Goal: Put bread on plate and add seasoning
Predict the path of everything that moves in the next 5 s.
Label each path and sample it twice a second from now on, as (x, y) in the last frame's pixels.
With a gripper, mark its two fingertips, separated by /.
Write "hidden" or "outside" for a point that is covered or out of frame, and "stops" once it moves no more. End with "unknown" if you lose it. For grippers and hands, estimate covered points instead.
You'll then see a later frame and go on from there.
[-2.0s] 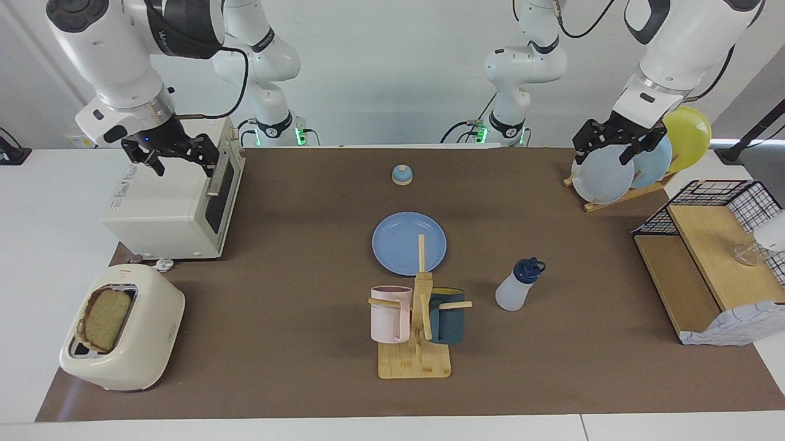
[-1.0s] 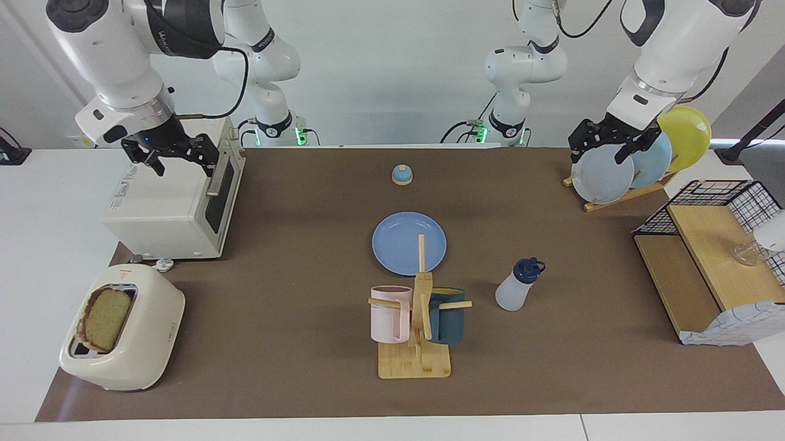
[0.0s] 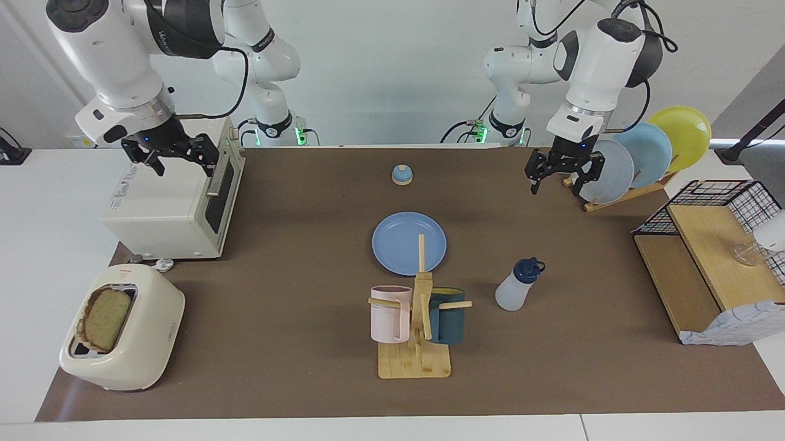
slice of bread: (104, 320) (104, 320) (104, 320) (104, 320) (104, 320) (104, 320) (105, 320) (104, 315) (138, 269) (203, 240) (300, 219)
robot's left gripper: (536, 192)/(574, 193) (507, 210)/(542, 212) (497, 232)/(531, 235) (488, 244)/(521, 249) (487, 253)/(520, 258) (493, 262)/(526, 266) (498, 274)/(532, 276) (498, 281)/(533, 282) (500, 289)/(534, 288) stops
robot's right gripper: (163, 173)/(209, 174) (164, 173)/(209, 174) (140, 187)/(189, 187) (90, 243)/(145, 242) (74, 287)/(127, 288) (69, 296)/(116, 297) (83, 304)/(108, 305) (90, 303)/(95, 303) (113, 249)/(117, 249) (203, 215)/(207, 215) (303, 196)/(306, 196)

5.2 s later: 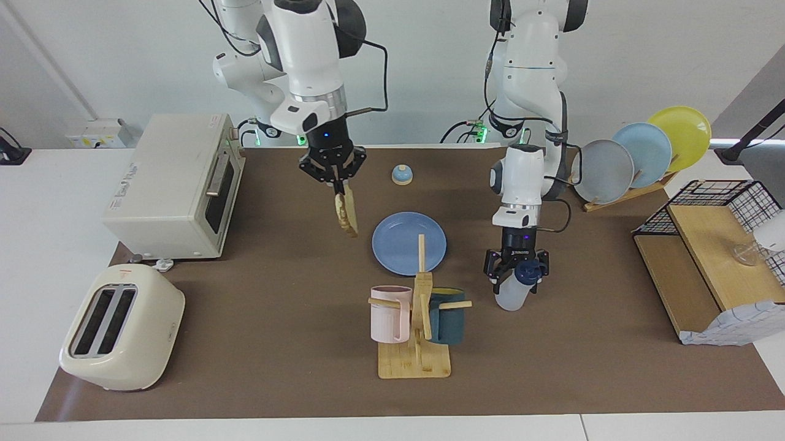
slice of bread: (347, 209) (395, 214) (416, 222) (415, 229) (411, 233) (405, 233) (399, 234) (395, 240) stops
seasoning bottle with blue cap: (518, 285) (518, 285) (520, 287) (526, 288) (535, 289) (548, 280) (559, 249) (554, 211) (526, 187) (504, 168) (498, 164)
robot's left gripper: (499, 294)/(533, 293) (500, 294)/(534, 293) (509, 299)/(528, 298) (515, 300)/(533, 299) (528, 301)/(545, 301) (538, 290)/(557, 291) (547, 255)/(567, 261) (545, 214)/(562, 224) (529, 184)/(542, 196) (499, 169)/(507, 182) (493, 165)/(500, 179)
robot's right gripper: (341, 195)/(344, 194) (393, 199)/(395, 199) (411, 209)/(413, 208) (413, 216)/(415, 215) (405, 222)/(407, 222) (387, 224)/(389, 223) (380, 224)/(389, 222) (362, 224)/(395, 220) (371, 215)/(407, 210) (393, 166)/(431, 158) (412, 140)/(447, 130)

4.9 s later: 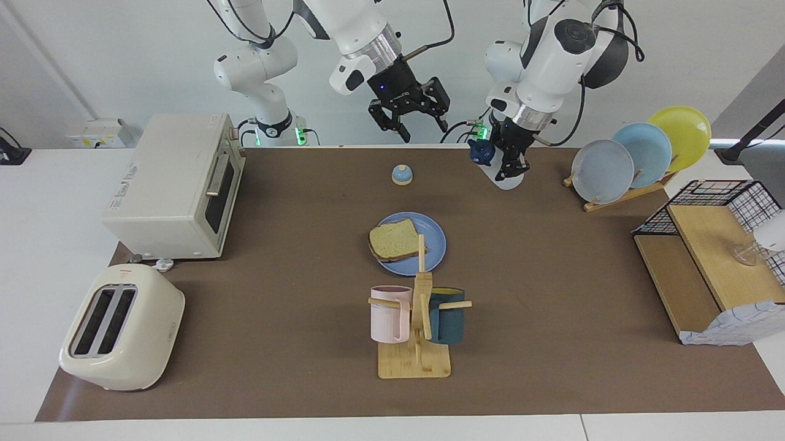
robot's right gripper: (410, 140)/(445, 130) (443, 135)/(469, 125) (459, 141)/(478, 134) (460, 143)/(475, 138) (459, 145)/(472, 140) (460, 144)/(472, 140) (462, 144)/(470, 141) (464, 143)/(469, 142) (464, 143)/(466, 143) (460, 151)/(462, 151) (433, 167)/(455, 163)

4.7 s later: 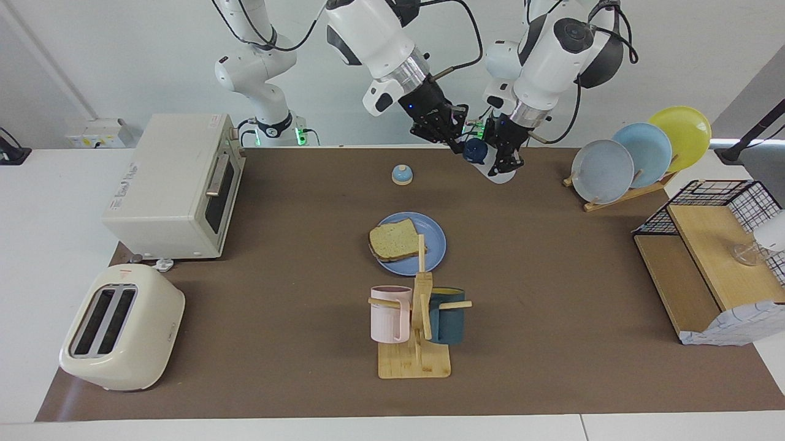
seasoning bottle with blue cap: (491, 160) (484, 159) (476, 157) (460, 159) (445, 164) (433, 174) (429, 181) (432, 183) (433, 187) (448, 195) (452, 200)
robot's left gripper: (485, 160)/(493, 174) (484, 160)/(491, 173) (476, 158)/(483, 171) (465, 160)/(471, 171) (449, 169)/(452, 178) (446, 176)/(446, 185) (442, 187)/(440, 195) (439, 186)/(436, 195) (445, 187)/(440, 195) (474, 200)/(470, 207) (478, 205)/(474, 213)
robot's right gripper: (460, 152)/(462, 151) (403, 181)/(433, 177) (275, 190)/(315, 191) (195, 168)/(239, 170) (182, 164)/(225, 167) (180, 161)/(223, 163) (164, 165)/(208, 166) stops

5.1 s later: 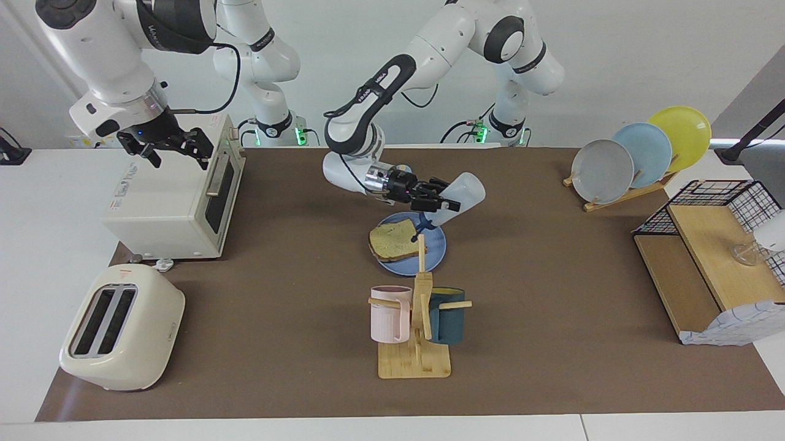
seasoning bottle with blue cap: (453, 201) (401, 158) (432, 187) (442, 200) (449, 211) (415, 183) (421, 187) (450, 202) (459, 185) (468, 186) (498, 186)
robot's left gripper: (469, 201)/(464, 209) (413, 159)/(406, 165) (438, 181)/(433, 187) (500, 228)/(498, 237) (461, 212)/(457, 220) (419, 179)/(413, 185) (453, 202)/(450, 210) (462, 204)/(459, 212) (471, 186)/(472, 192) (495, 181)/(504, 187) (518, 188)/(533, 194)

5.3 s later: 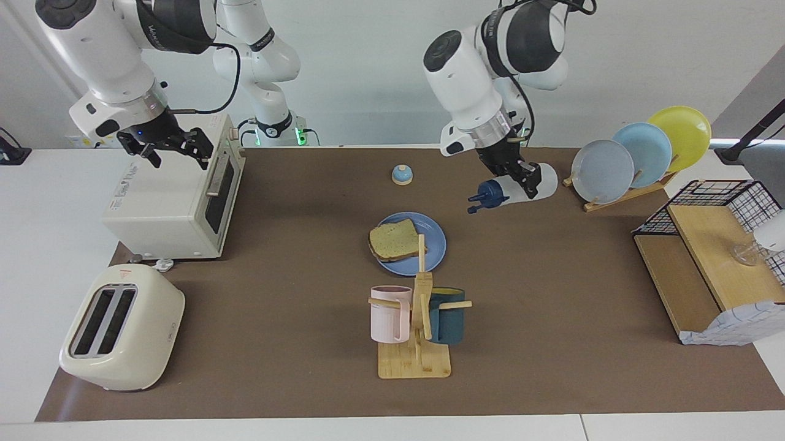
seasoning bottle with blue cap: (516, 186) (543, 213) (546, 225) (541, 229) (531, 239) (520, 249) (518, 254) (518, 259) stops
robot's left gripper: (532, 198)/(550, 204) (537, 218)/(557, 222) (534, 236)/(555, 238) (531, 239)/(550, 240) (520, 248)/(538, 250) (510, 259)/(527, 261) (507, 264)/(523, 267) (510, 270)/(527, 272) (508, 271)/(525, 274) (509, 271)/(523, 274) (502, 265)/(535, 271)

